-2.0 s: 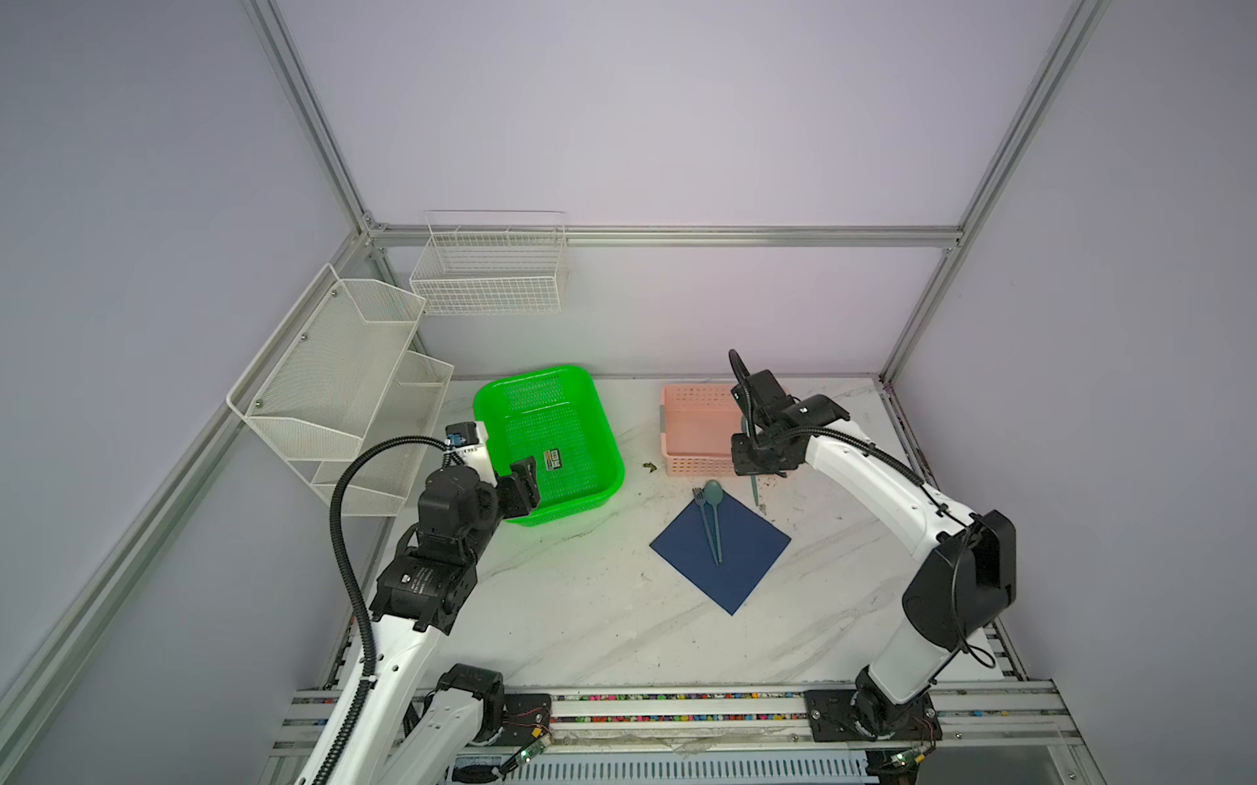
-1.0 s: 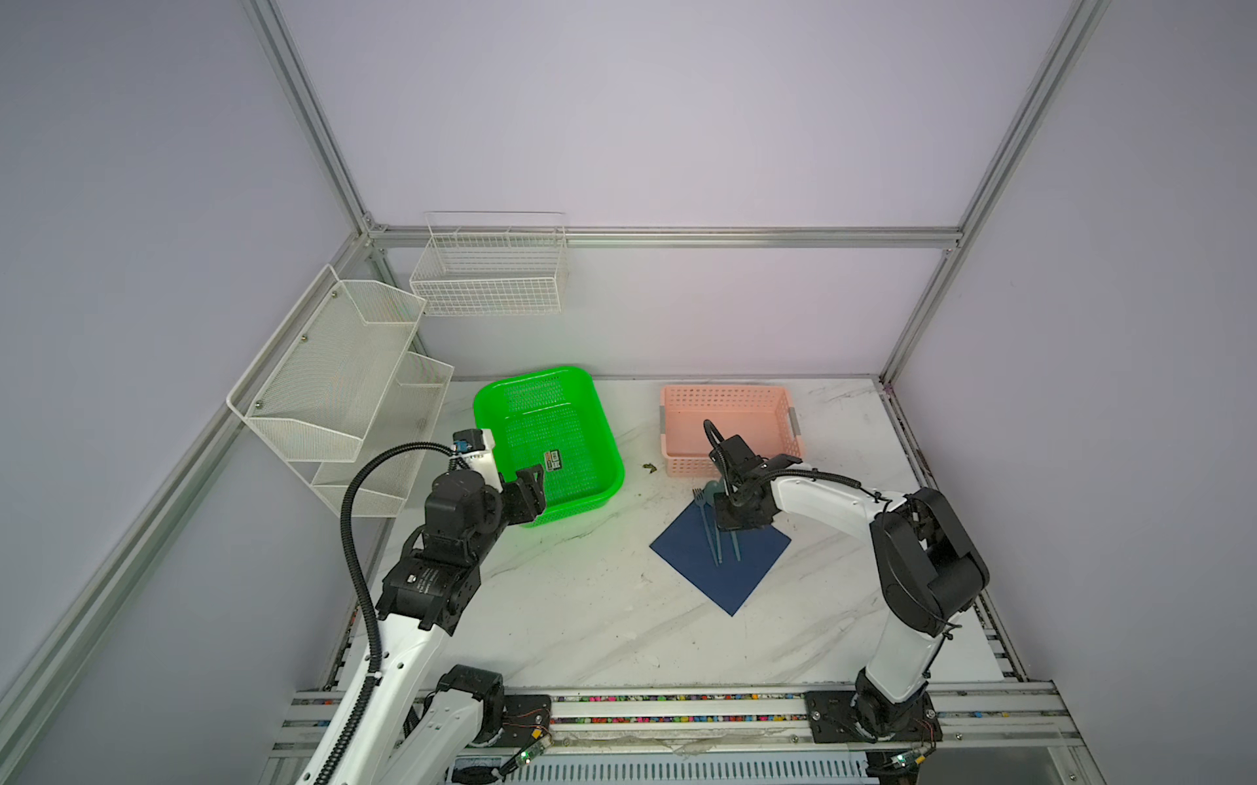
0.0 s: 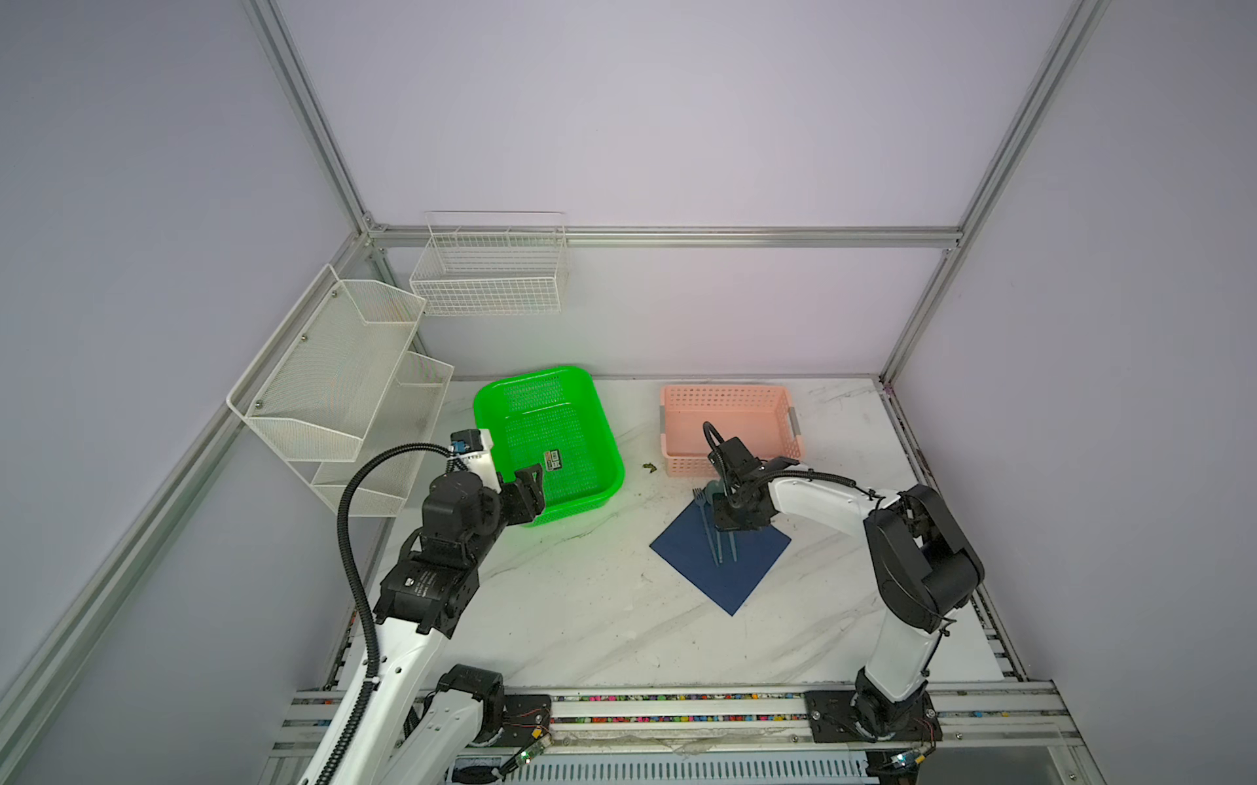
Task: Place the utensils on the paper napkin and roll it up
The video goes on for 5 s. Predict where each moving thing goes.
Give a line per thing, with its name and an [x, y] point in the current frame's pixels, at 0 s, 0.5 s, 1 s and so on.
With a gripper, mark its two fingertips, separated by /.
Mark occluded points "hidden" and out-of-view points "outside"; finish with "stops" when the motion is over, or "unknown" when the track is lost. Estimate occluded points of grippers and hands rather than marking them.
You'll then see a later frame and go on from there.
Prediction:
robot's left gripper: [503, 474]/[540, 467] [503, 474]/[539, 467] [508, 474]/[545, 468] [511, 475]/[548, 469] [532, 479]/[569, 477] [551, 481]/[588, 482] [558, 480]/[596, 483] [577, 486]/[614, 494] [673, 555]/[697, 588] [729, 582]/[745, 616] [738, 595]/[749, 624]
robot's right gripper: [727, 521]/[731, 521] [724, 523]/[732, 522] [720, 521]/[733, 521] [717, 518]/[732, 517] [738, 516]/[748, 516] [742, 528]/[749, 528] [734, 533]/[741, 532] [736, 532]/[742, 531] [779, 464]/[792, 466] [794, 453]/[807, 456] [803, 451]/[816, 455]

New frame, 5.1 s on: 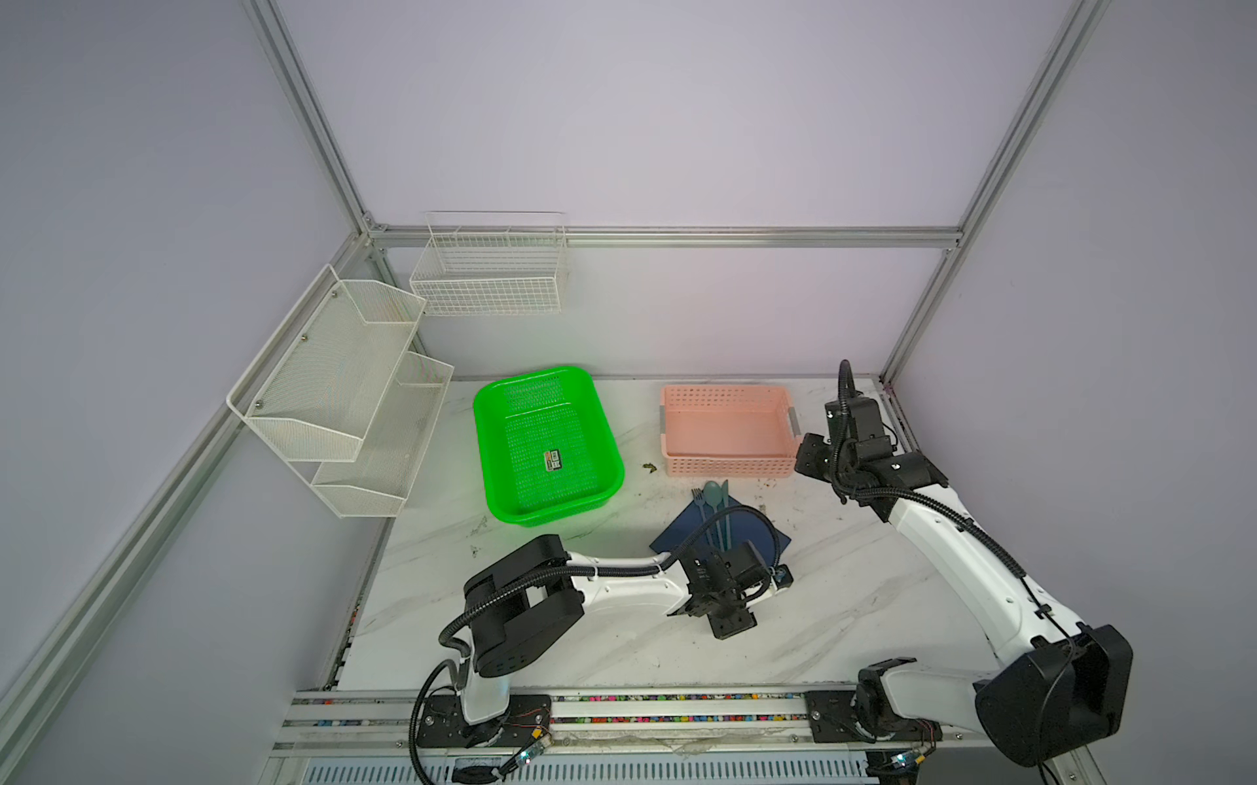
robot's left gripper: [735, 597]/[746, 625] [729, 601]/[737, 624] [732, 602]/[737, 618] [732, 605]/[735, 617] [732, 607]/[732, 609] [722, 599]/[722, 600] [723, 567]/[723, 568] [727, 535]/[727, 536] [721, 529]/[722, 530] stops
robot's right gripper: [805, 450]/[818, 454] [803, 454]/[816, 459] [803, 452]/[816, 456] [803, 453]/[816, 458] [805, 452]/[818, 456] [807, 449]/[819, 453] [804, 449]/[816, 454] [801, 454]/[813, 458] [795, 459]/[807, 463] [795, 484]/[806, 489] [770, 507]/[778, 512]

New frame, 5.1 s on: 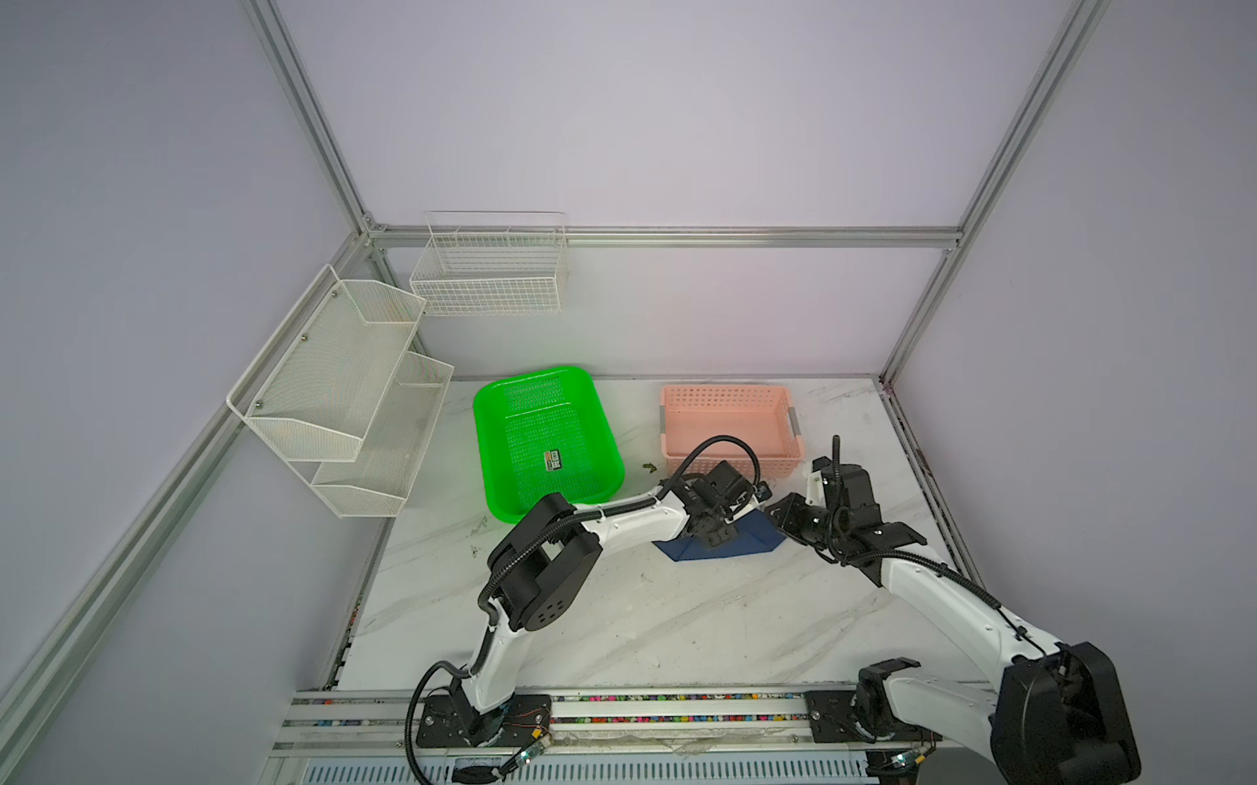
robot's left gripper: [721, 518]/[721, 519] [721, 520]/[721, 520] [721, 519]/[722, 520] [715, 512]/[724, 529] [733, 479]/[748, 499] [719, 526]/[730, 535] [707, 538]/[715, 543] [712, 539]/[718, 543] [700, 546]/[706, 549] stops
robot's right gripper: [765, 511]/[773, 516] [750, 531]/[756, 536] [745, 537]/[750, 541] stops

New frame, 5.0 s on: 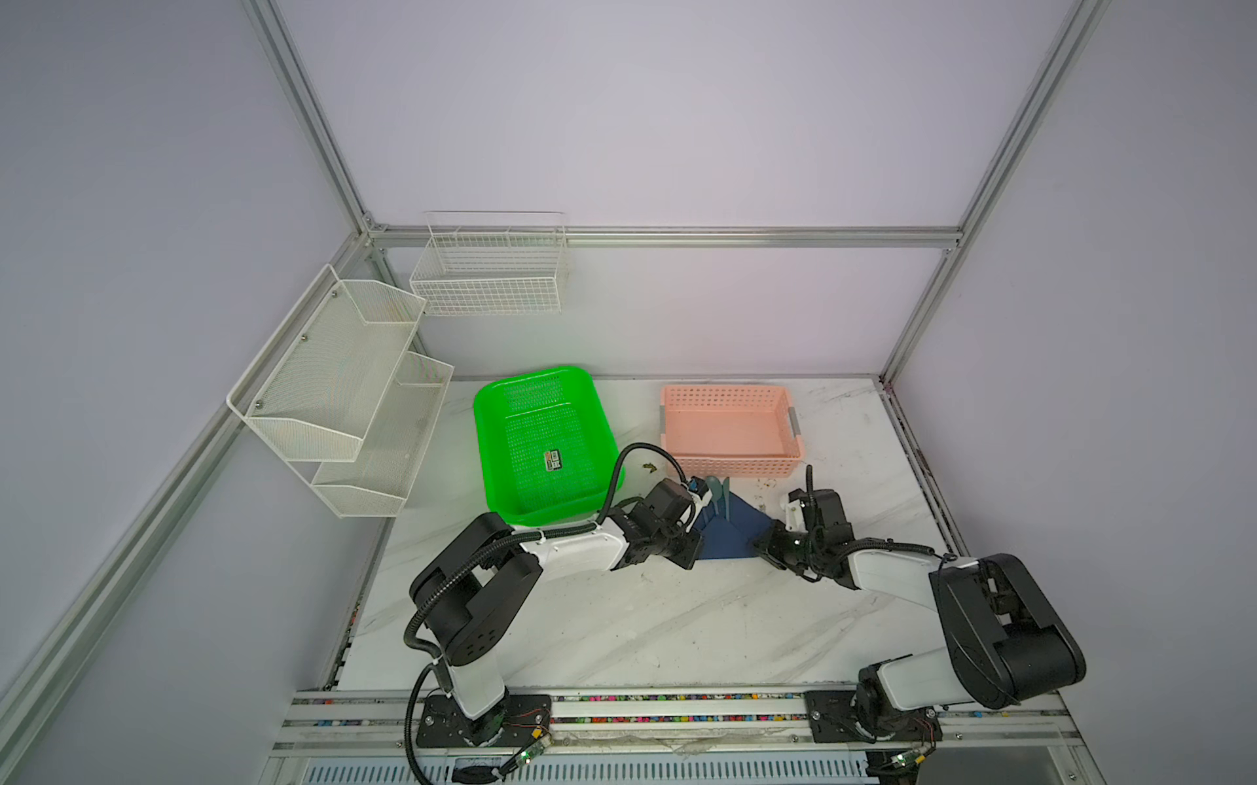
robot's left gripper: [697, 543]/[703, 546] [709, 556]/[715, 559] [709, 555]/[714, 558] [703, 549]/[708, 551] [690, 559]/[695, 561] [674, 554]/[679, 555] [669, 555]/[675, 557] [706, 535]/[713, 537] [705, 549]/[711, 551] stops

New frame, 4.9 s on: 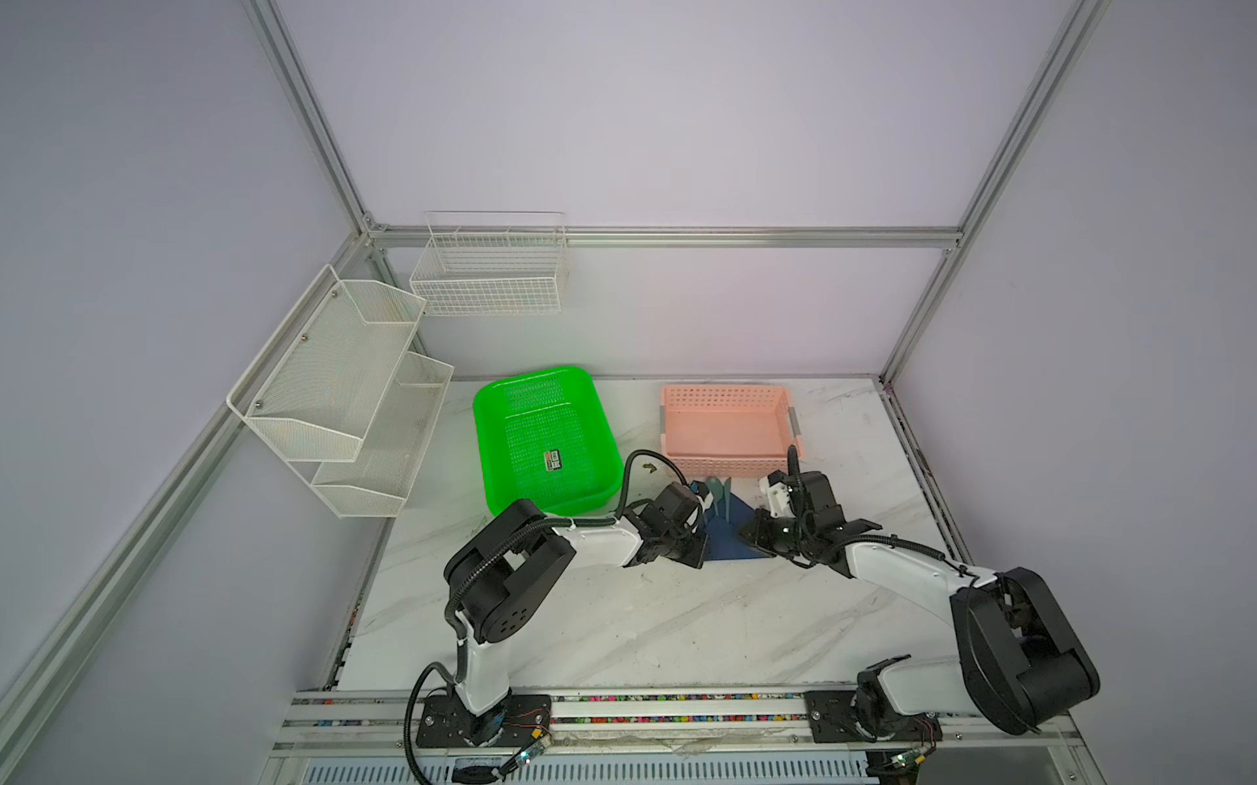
robot's left gripper: [704, 548]/[709, 550] [704, 548]/[709, 549] [701, 546]/[706, 547] [700, 546]/[706, 547] [700, 546]/[706, 547] [690, 538]/[710, 544] [706, 499]/[731, 505] stops
robot's right gripper: [733, 533]/[737, 535] [730, 553]/[731, 553] [730, 552]/[731, 552] [740, 552]/[741, 552] [753, 550]/[756, 551] stops

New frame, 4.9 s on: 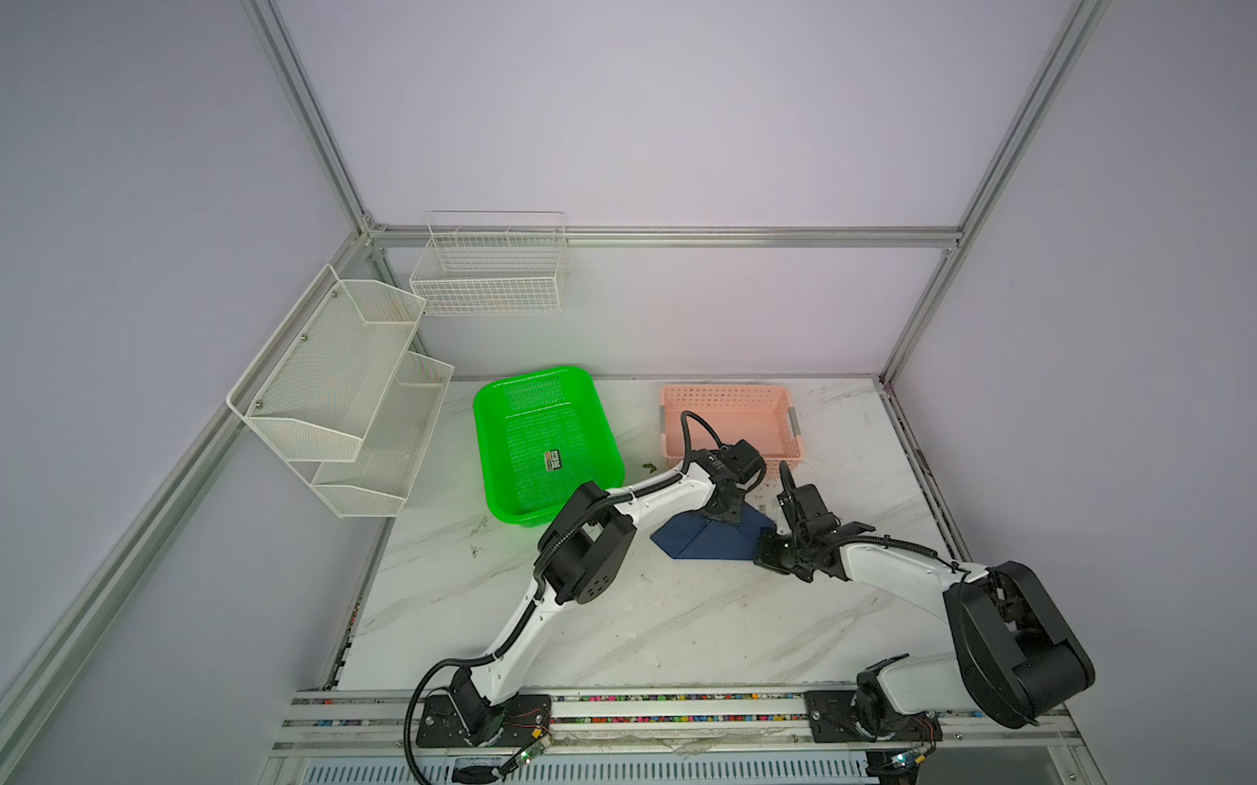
robot's left gripper: [705, 507]/[732, 513] [707, 508]/[726, 513] [705, 509]/[731, 515] [710, 479]/[739, 485] [716, 539]/[737, 544] [697, 546]/[713, 549] [700, 547]/[714, 550] [701, 556]/[714, 558] [701, 567]/[713, 569] stops
robot's right gripper: [756, 555]/[758, 556] [756, 555]/[758, 556] [756, 553]/[759, 553] [756, 553]/[759, 554] [755, 553]/[758, 554] [755, 554]/[758, 555] [755, 554]/[758, 555] [752, 560]/[755, 561] [756, 550]/[773, 558] [774, 537]/[802, 551] [769, 542]/[797, 556]

